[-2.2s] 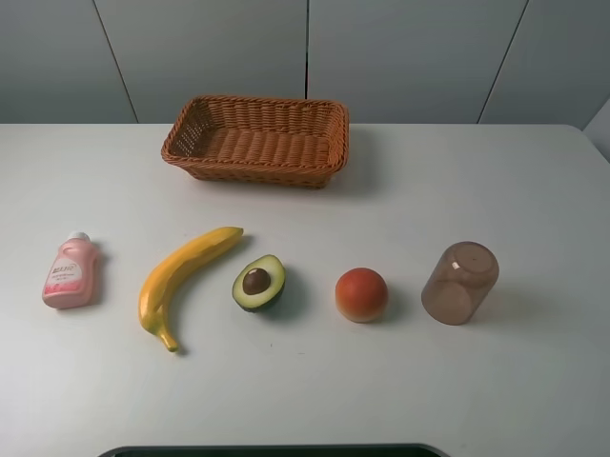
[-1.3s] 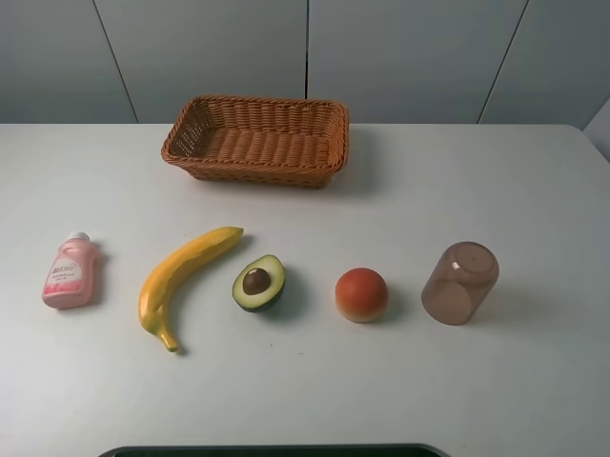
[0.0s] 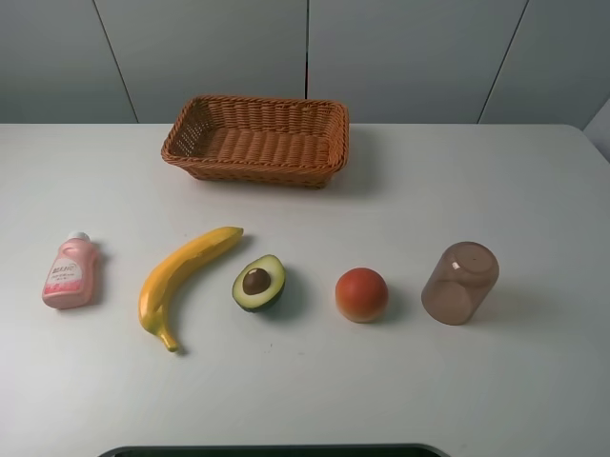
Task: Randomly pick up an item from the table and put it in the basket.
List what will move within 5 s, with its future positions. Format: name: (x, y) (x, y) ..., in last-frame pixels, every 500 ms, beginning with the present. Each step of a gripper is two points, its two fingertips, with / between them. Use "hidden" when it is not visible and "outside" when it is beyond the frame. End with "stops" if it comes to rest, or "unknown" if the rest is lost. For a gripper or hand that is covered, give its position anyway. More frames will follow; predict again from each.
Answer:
halved avocado: (258, 283) (258, 283) (258, 283) (258, 283) (258, 283) (258, 283) (258, 283) (258, 283) (260, 283) (262, 284) (266, 238)
black robot gripper: outside outside (432, 150)/(514, 123) (301, 237)/(384, 203) (243, 280)/(323, 241) (212, 274)/(292, 253) (220, 284)/(300, 272) (224, 297)/(302, 283) (233, 299)/(294, 288) (238, 298)/(288, 288) (242, 252)/(292, 238)

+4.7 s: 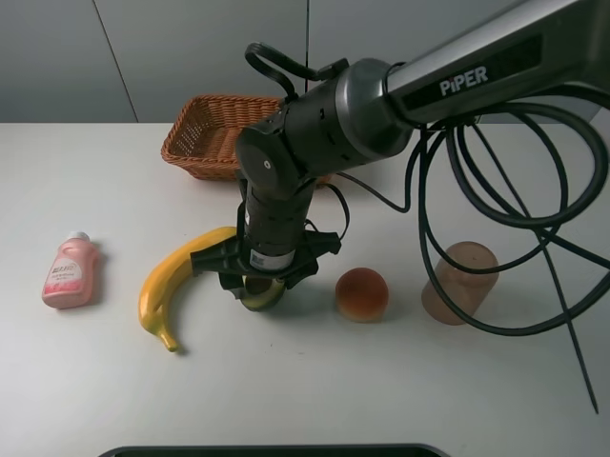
halved avocado: (262, 284) (269, 201) (278, 46) (275, 105) (282, 122) (289, 135) (282, 140) (276, 139) stops
black robot gripper: (238, 298)/(288, 288) (245, 217)/(295, 199) (261, 58)/(306, 41) (259, 120)/(297, 105) (259, 127)/(305, 107) (259, 131)/(314, 105) outside outside outside outside outside

